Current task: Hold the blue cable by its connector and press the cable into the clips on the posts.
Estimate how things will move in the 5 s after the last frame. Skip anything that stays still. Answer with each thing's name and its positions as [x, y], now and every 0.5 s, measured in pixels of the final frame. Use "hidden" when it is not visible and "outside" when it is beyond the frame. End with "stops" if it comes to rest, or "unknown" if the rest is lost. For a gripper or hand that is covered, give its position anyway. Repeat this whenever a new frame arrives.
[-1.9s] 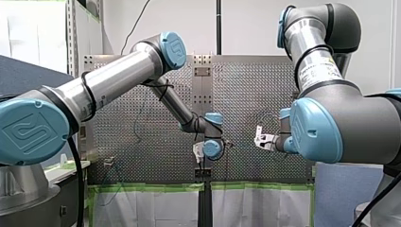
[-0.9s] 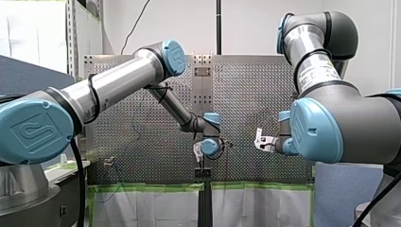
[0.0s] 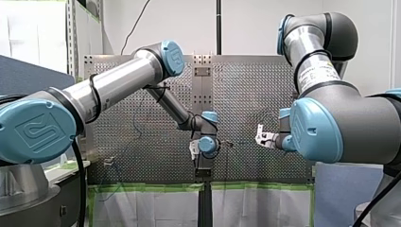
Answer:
robot's left gripper: [217, 144] [211, 148] [213, 142] [228, 143] [234, 144] [233, 143] [232, 147] [231, 146] [231, 147] [232, 141] [234, 127]

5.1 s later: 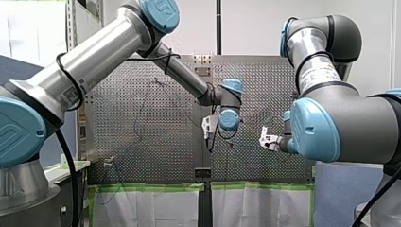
robot's left gripper: [232, 124] [218, 110] [211, 99] [205, 94] [198, 90] [190, 87] [182, 98] [175, 111] stops
robot's right gripper: [269, 144] [269, 145] [269, 145] [269, 145] [271, 147] [272, 141] [271, 123] [273, 113] stops

